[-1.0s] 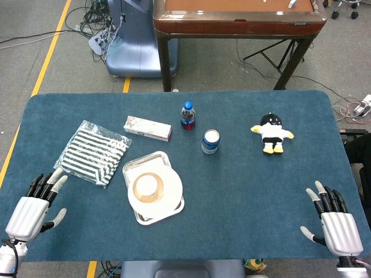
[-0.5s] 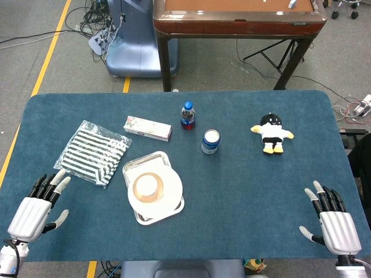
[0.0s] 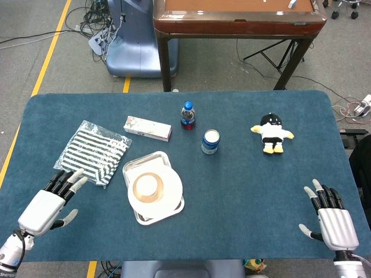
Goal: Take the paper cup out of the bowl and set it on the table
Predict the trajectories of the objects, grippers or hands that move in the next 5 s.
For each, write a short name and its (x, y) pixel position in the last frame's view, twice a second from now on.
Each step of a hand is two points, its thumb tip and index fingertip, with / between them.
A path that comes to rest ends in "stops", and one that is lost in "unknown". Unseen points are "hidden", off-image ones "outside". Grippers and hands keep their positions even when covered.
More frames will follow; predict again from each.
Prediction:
white paper cup: (147, 185) (147, 185) (147, 185) (147, 185) (147, 185) (147, 185) (147, 185) (147, 185) (145, 187) (142, 190) (140, 189)
left robot hand: (77, 210)/(86, 178) (105, 216)/(122, 194) (127, 208)/(144, 190) (136, 198)/(152, 181) (135, 196)/(151, 179) (135, 198)/(149, 182) (134, 200)/(146, 185) (132, 201)/(143, 187) (133, 200)/(140, 190) (134, 200)/(136, 193) (134, 199)/(135, 194)

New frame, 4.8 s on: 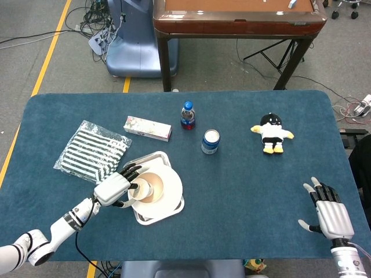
white paper cup: (141, 189) (140, 188) (135, 185) (123, 179) (104, 178) (91, 185) (92, 195) (94, 200) (94, 204) (93, 206) (93, 208)
left robot hand: (134, 200)/(135, 194) (134, 198)/(134, 193) (131, 195)/(131, 190) (119, 190)/(118, 185) (101, 189)/(99, 184) (89, 196)/(87, 191) (89, 205)/(88, 200) (91, 210)/(90, 205) (91, 214)/(91, 209) (89, 216)/(96, 202) (77, 216)/(88, 194)
right robot hand: (299, 221)/(304, 184) (300, 220)/(305, 184) (300, 220)/(305, 184) (299, 221)/(304, 185) (296, 223)/(301, 185) (291, 225)/(294, 188) (289, 228)/(291, 191) stops

